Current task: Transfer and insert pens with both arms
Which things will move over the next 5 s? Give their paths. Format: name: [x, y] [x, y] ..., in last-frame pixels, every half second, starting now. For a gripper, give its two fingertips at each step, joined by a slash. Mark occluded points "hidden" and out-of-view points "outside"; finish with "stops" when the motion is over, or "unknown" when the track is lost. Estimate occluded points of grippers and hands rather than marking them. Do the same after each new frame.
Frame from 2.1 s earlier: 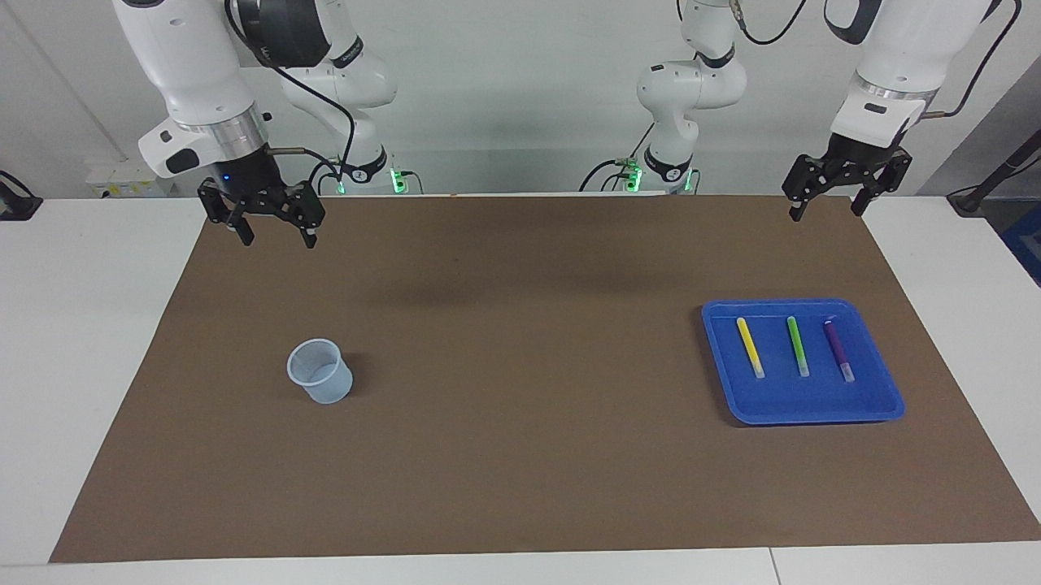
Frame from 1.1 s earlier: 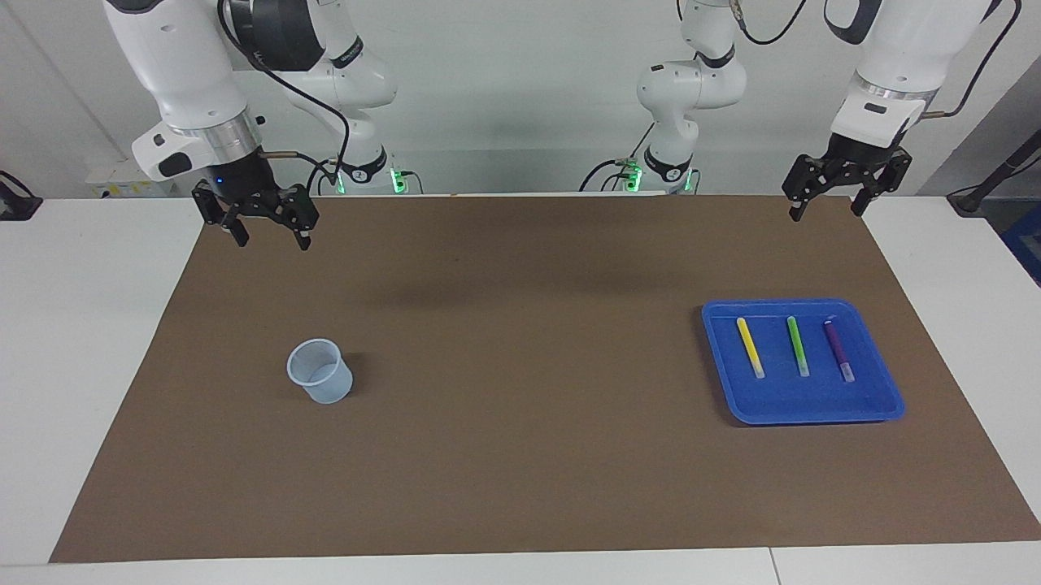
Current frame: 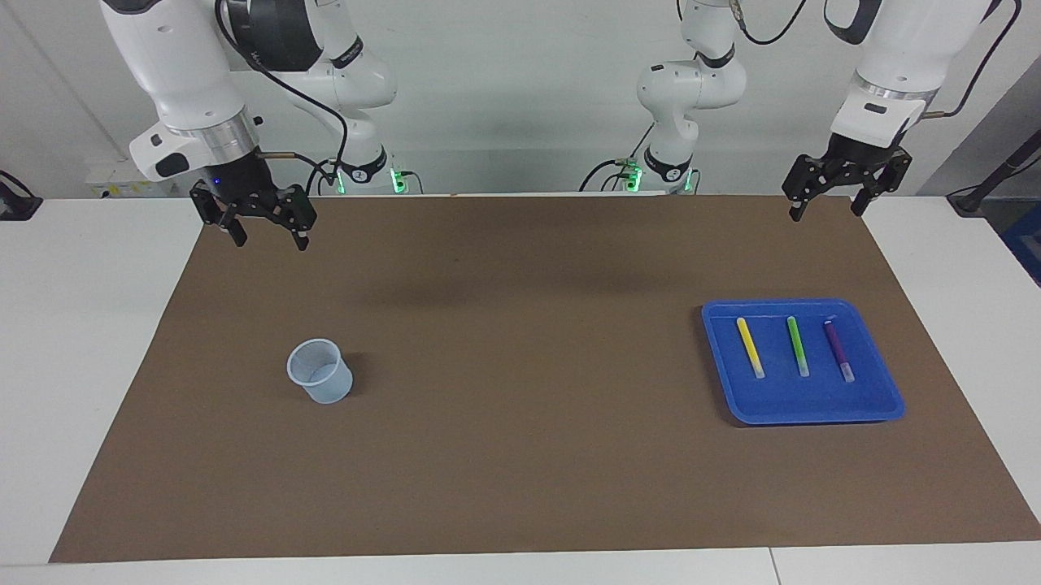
robot's right gripper: [246, 242]/[304, 246] [247, 242]/[305, 245] [247, 242]/[305, 245] [247, 242]/[305, 245] [247, 242]/[305, 245] [247, 242]/[304, 245] [247, 242]/[304, 245] [238, 216]/[297, 219] [238, 195]/[297, 198] [258, 204]/[315, 203] [282, 205]/[340, 201]

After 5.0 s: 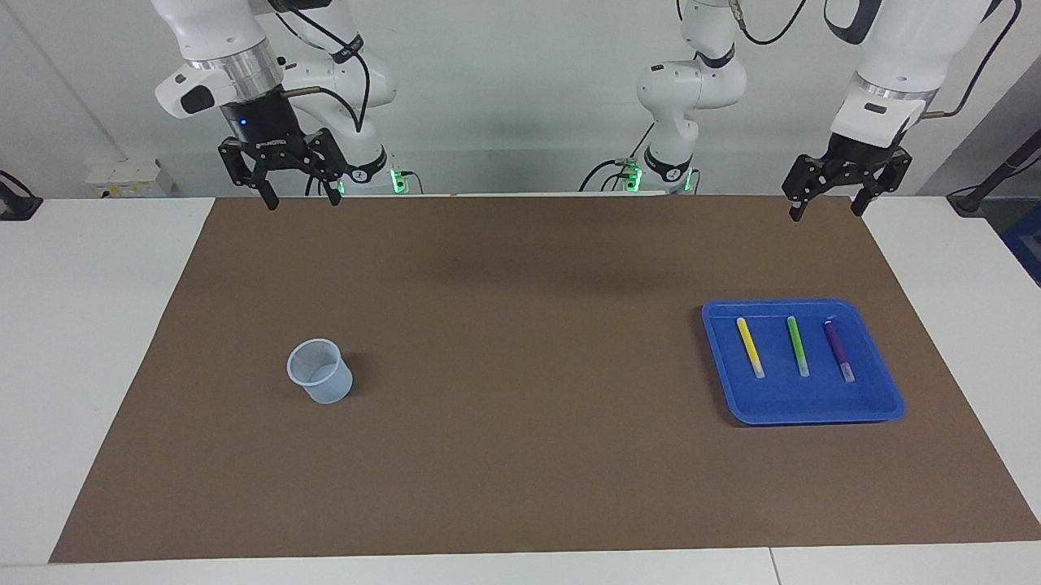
robot's left gripper: [799, 216]/[856, 211] [803, 216]/[859, 210] [816, 214]/[872, 206] [815, 213]/[870, 206] [819, 218]/[875, 210] [815, 235]/[865, 226] [763, 288]/[799, 283] [737, 329]/[767, 324] [742, 344]/[767, 341] [747, 352]/[758, 350] [757, 334]/[764, 332]
robot's right gripper: [283, 205]/[340, 201] [283, 206]/[342, 200] [334, 204]/[383, 199] [362, 215]/[408, 209] [386, 233]/[432, 227] [400, 252]/[445, 245] [437, 265]/[481, 258] [464, 282]/[510, 274] [471, 307]/[518, 298] stops

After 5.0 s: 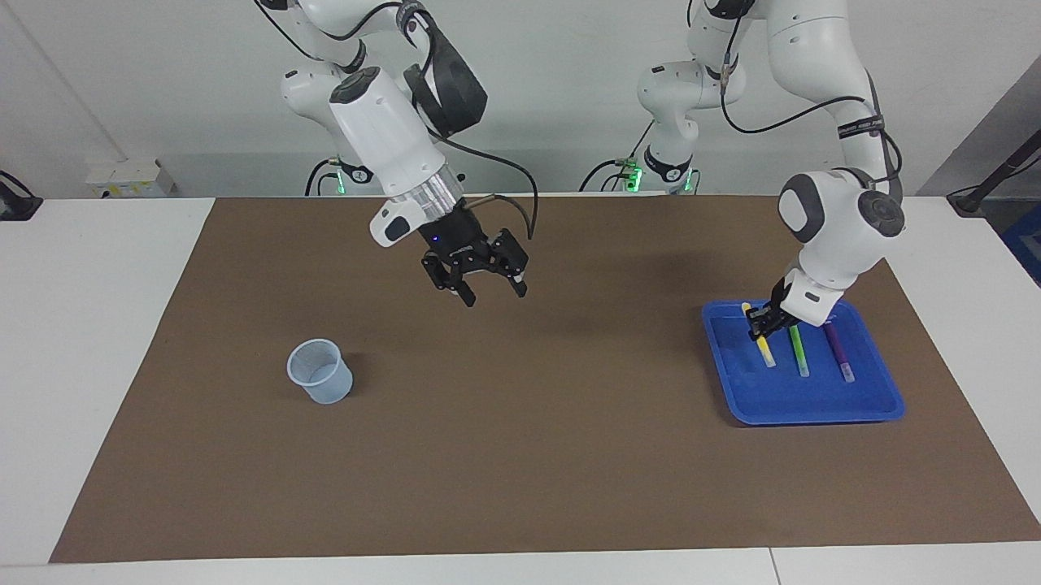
yellow pen: [758, 335] [706, 311] [629, 318] [595, 321] [577, 315] [574, 314] [574, 314] [567, 315] [525, 320] [444, 318] [334, 328]
robot's left gripper: [756, 336]/[763, 335] [713, 315]/[718, 311] [629, 326]/[629, 319] [593, 330]/[592, 323] [577, 324]/[576, 317] [576, 322]/[575, 315] [575, 322]/[574, 315] [575, 322]/[574, 315] [576, 329]/[571, 297] [608, 336]/[610, 299] [637, 322]/[647, 287]
robot's right gripper: [475, 302]/[522, 293] [478, 302]/[523, 293] [531, 290]/[570, 282] [541, 292]/[577, 284] [540, 298]/[571, 291] [542, 304]/[567, 298] [552, 303]/[561, 301] [552, 304]/[561, 301] [511, 312]/[520, 310] [414, 308]/[424, 305] [304, 320]/[314, 315]

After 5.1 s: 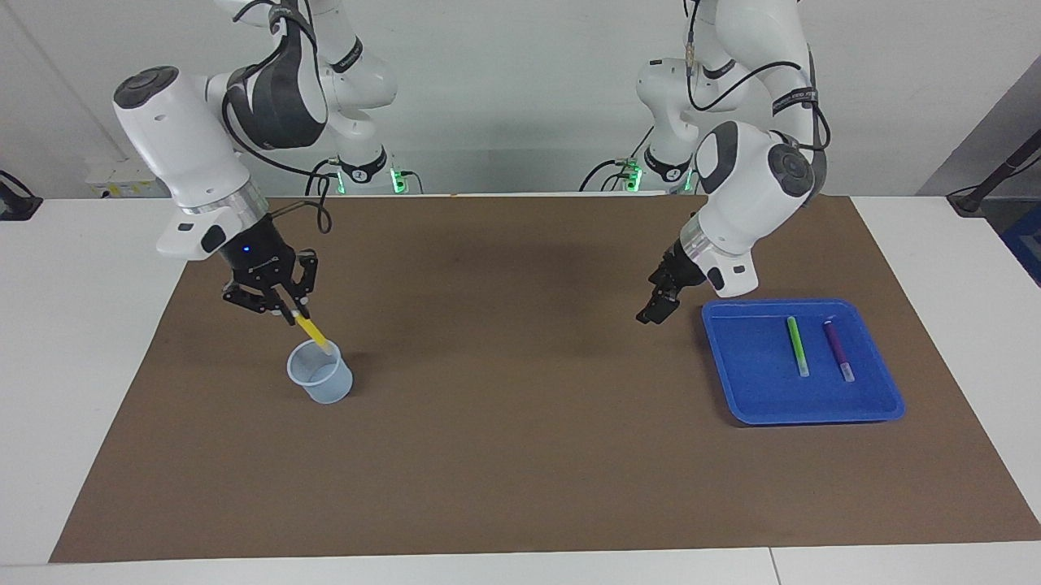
yellow pen: [311, 330] [307, 341] [305, 352] [311, 367] stops
robot's left gripper: [646, 320]/[656, 285] [646, 289]/[664, 255] [683, 260]/[708, 230] [710, 271]/[732, 240] [735, 281]/[753, 249] [755, 302]/[773, 276] [761, 318]/[792, 308] [794, 361]/[830, 359] [807, 365]/[836, 366] [803, 362]/[812, 362] [787, 354]/[794, 353]
robot's right gripper: [291, 322]/[302, 317] [280, 333]/[291, 328] [288, 345]/[302, 339] [264, 348]/[317, 325] [288, 336]/[342, 315] [350, 313]/[403, 299] [389, 299]/[439, 292] [421, 288]/[466, 287] stops

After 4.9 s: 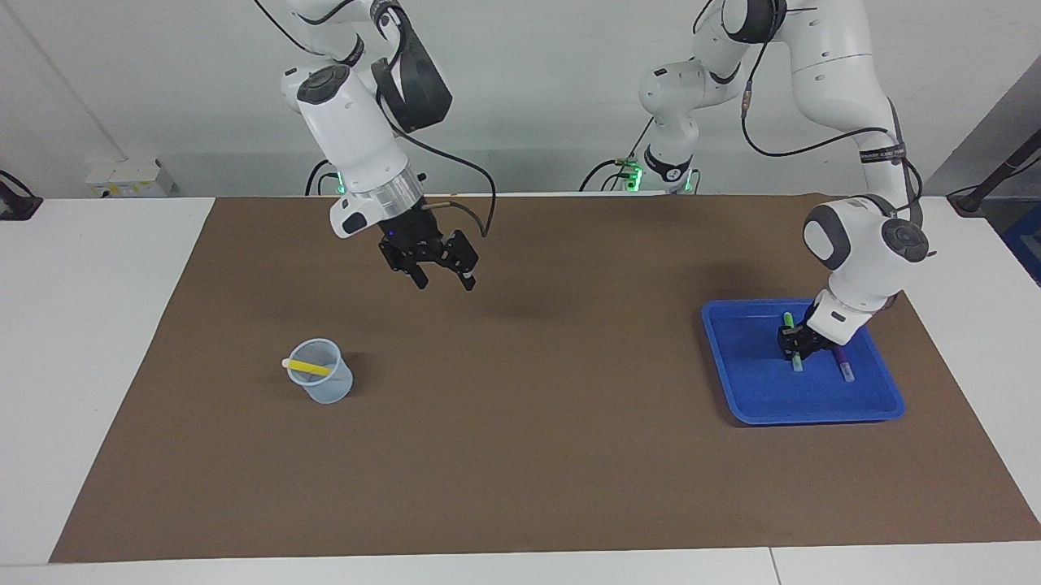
green pen: [792, 341] [780, 327] [730, 319] [620, 334] [584, 345] [569, 343] [558, 339] [542, 332] [535, 328] [524, 328] [485, 328]
robot's left gripper: [788, 358]/[802, 357] [780, 334]/[787, 333] [682, 334]/[685, 329] [630, 356]/[630, 349] [594, 363]/[592, 356] [577, 361]/[574, 353] [555, 353]/[553, 345] [544, 347]/[543, 339] [547, 347]/[546, 340] [549, 349]/[547, 336] [589, 355]/[587, 320]
robot's right gripper: [426, 286]/[470, 287] [425, 286]/[469, 287] [426, 284]/[467, 285] [472, 271]/[510, 275] [516, 285]/[551, 286] [516, 303]/[548, 301] [522, 313]/[552, 308] [516, 324]/[542, 319] [524, 327]/[532, 326] [525, 326]/[533, 325] [478, 325]/[487, 323]

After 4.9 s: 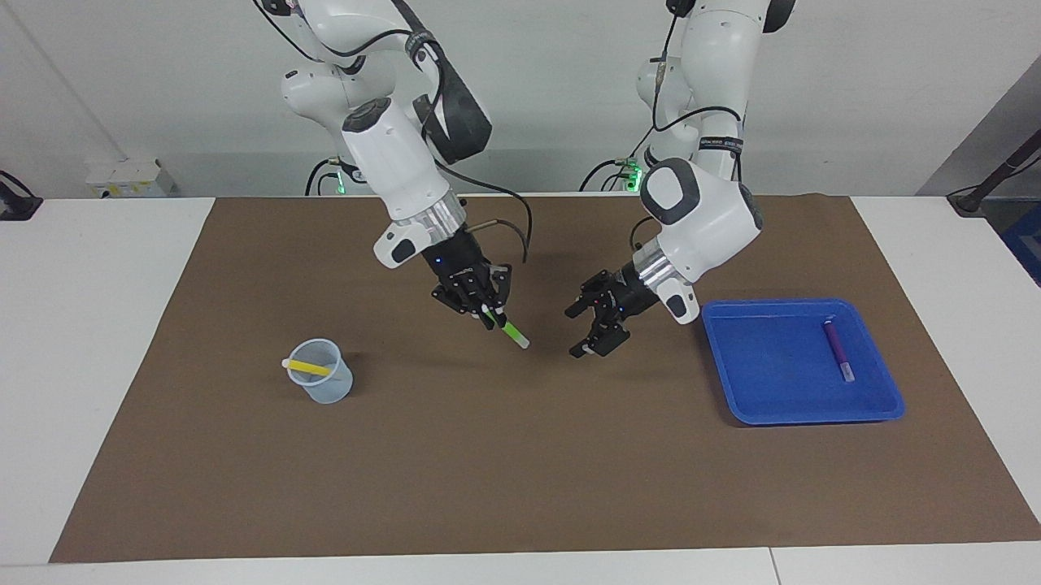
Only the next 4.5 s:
green pen: [506, 327] [415, 333] [324, 339] [306, 344] [306, 340] [323, 359] stops
purple pen: [838, 349] [838, 349] [838, 349] [838, 349] [838, 349] [833, 349] [825, 348] [801, 331] [763, 320] [680, 328]
robot's left gripper: [575, 355]/[570, 320] [666, 346]/[687, 323] [772, 341]/[816, 335] [820, 355]/[861, 354] [826, 352]/[861, 353] [815, 352]/[841, 354] [823, 353]/[831, 353] [800, 331]/[807, 330] [733, 323]/[737, 320] [660, 335]/[661, 329]
robot's right gripper: [493, 326]/[502, 324] [403, 333]/[413, 330] [316, 348]/[326, 345] [297, 349]/[307, 346] [299, 344]/[309, 341] [286, 344]/[315, 337] [279, 340]/[331, 325] [355, 317]/[406, 307] [416, 301]/[462, 298] [459, 295]/[499, 297]

